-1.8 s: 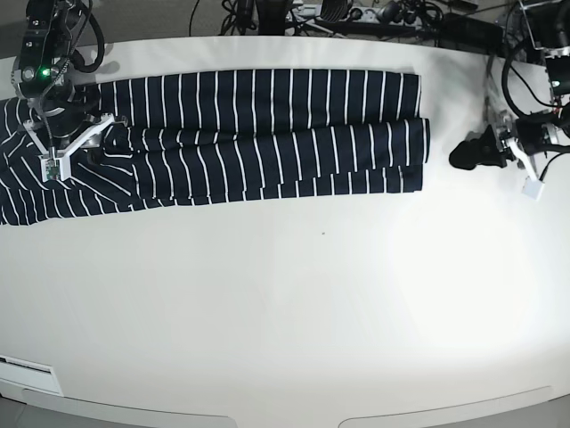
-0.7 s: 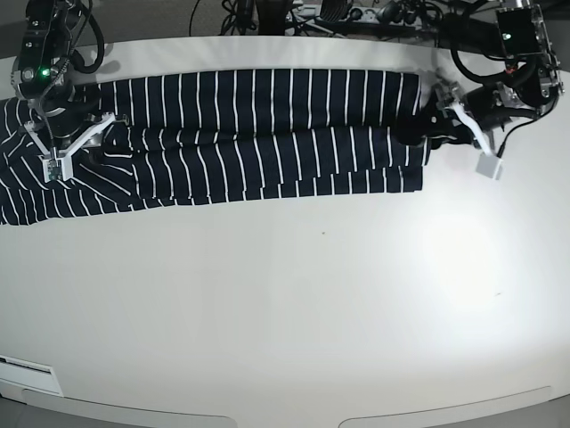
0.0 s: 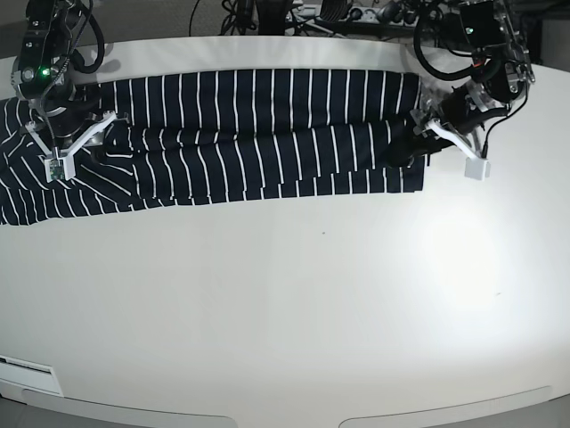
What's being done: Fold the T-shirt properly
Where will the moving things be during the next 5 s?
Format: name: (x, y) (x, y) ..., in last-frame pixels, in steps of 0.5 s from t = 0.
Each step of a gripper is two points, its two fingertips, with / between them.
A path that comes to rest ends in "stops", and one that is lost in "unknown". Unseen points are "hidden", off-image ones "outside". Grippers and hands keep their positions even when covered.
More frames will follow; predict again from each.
navy white-striped T-shirt: (203, 143) (213, 143) (242, 145) (269, 149) (257, 154) (224, 157) (206, 158) (202, 159) stops
robot's left gripper: (400, 153)/(382, 157) (364, 146)/(362, 146) (431, 149)/(429, 150) (459, 162)/(457, 162) (428, 162)/(427, 161) (340, 173)/(339, 171) (280, 175)/(278, 173) (276, 188)/(268, 178) (253, 181)/(233, 153) (269, 196)/(243, 181) (234, 182)/(218, 156)
robot's right gripper: (105, 166)/(84, 167) (107, 165)/(86, 167) (144, 196)/(142, 197) (121, 183)/(120, 183) (128, 175)/(127, 175) (130, 174)/(129, 174) (130, 173)/(129, 173) (130, 173)/(129, 173) (133, 171)/(132, 172) stops

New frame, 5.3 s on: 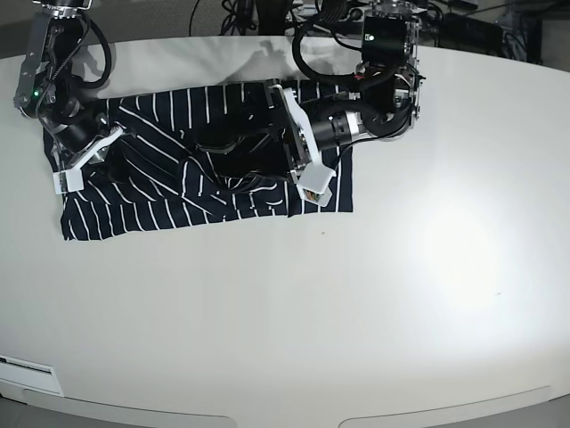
navy white-striped T-shirt: (199, 159) (199, 159) (199, 159) (199, 159) (199, 159) (199, 160) (196, 165) (202, 164) (208, 163) (211, 164) (227, 164)
robot's left gripper: (215, 170)/(200, 140) (321, 222)/(321, 222) (289, 163)/(288, 163) (220, 120)/(219, 119) (221, 168)/(220, 168) (278, 141)/(278, 140) (252, 152)/(252, 151) (258, 165)/(258, 165) (304, 152)/(304, 151) (324, 176)/(323, 176) (306, 188)/(306, 187)

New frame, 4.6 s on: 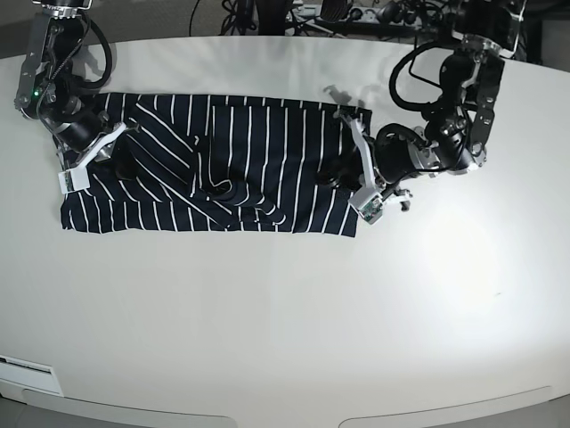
navy white-striped T-shirt: (212, 164) (231, 163) (251, 163) (270, 162) (283, 161) (283, 162) (283, 162) (245, 171) (203, 191) (198, 202) (231, 196)
robot's left gripper: (315, 181)/(315, 181) (307, 186)/(307, 186) (345, 181)/(345, 181) (380, 169)/(379, 169) (395, 170)/(395, 170) (395, 170)/(395, 170) (393, 169)/(393, 169) (389, 181)/(382, 173) (396, 184)/(384, 172) (375, 179)/(364, 168) (367, 178)/(356, 167)
robot's right gripper: (139, 167)/(134, 168) (148, 167)/(138, 170) (115, 211)/(92, 217) (112, 179)/(88, 179) (152, 166)/(133, 167) (185, 162)/(167, 167) (191, 166)/(189, 166) (151, 185)/(147, 186) (71, 221)/(67, 221) (153, 239)/(149, 241) (223, 236)/(219, 238)

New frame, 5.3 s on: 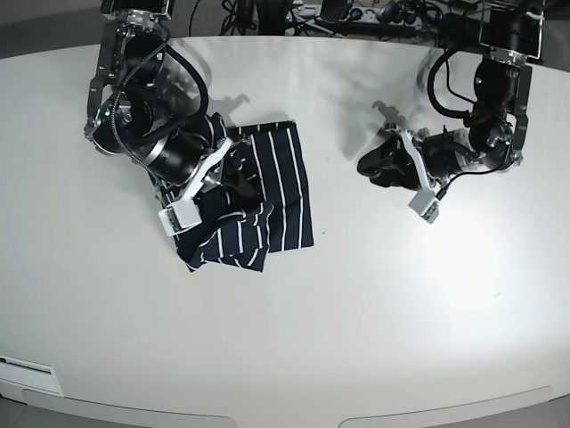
navy white-striped T-shirt: (236, 193) (258, 177) (258, 174) (258, 173) (260, 177) (275, 179) (283, 178) (288, 174) (296, 168) (295, 162) (294, 162)
robot's left gripper: (367, 178)/(356, 167) (367, 179)/(356, 168) (350, 164)/(349, 164) (291, 145)/(291, 144) (291, 131)/(290, 130) (324, 142)/(324, 141) (338, 131)/(338, 130) (337, 130)/(337, 130) (345, 175)/(345, 175) (338, 239)/(338, 238) (355, 258)/(354, 257)
robot's right gripper: (259, 208)/(256, 210) (381, 140)/(362, 174) (316, 285)/(315, 286) (237, 292)/(236, 293) (193, 243)/(192, 243) (205, 173)/(204, 174) (205, 220)/(204, 221) (237, 251)/(236, 252) (241, 167)/(240, 168) (237, 124)/(236, 125) (147, 186)/(145, 186)

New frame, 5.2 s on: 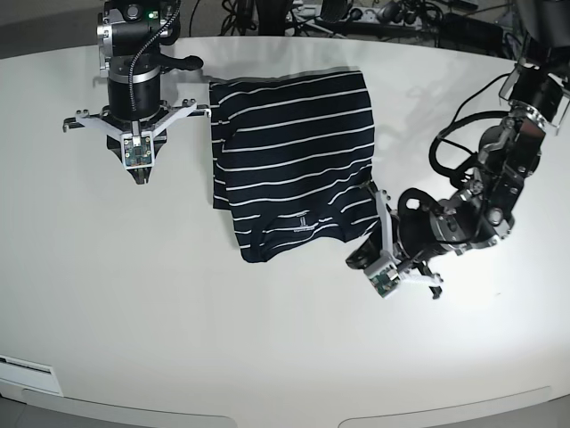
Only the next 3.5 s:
robot's left gripper: (346, 261)/(346, 260) (389, 211)/(389, 210) (433, 135)/(433, 135) (458, 53)/(458, 53) outside outside outside (352, 13)/(352, 13)
robot's right gripper: (148, 182)/(146, 182) (232, 159)/(230, 161) (141, 116)/(140, 117) (94, 43)/(93, 44) outside outside outside outside

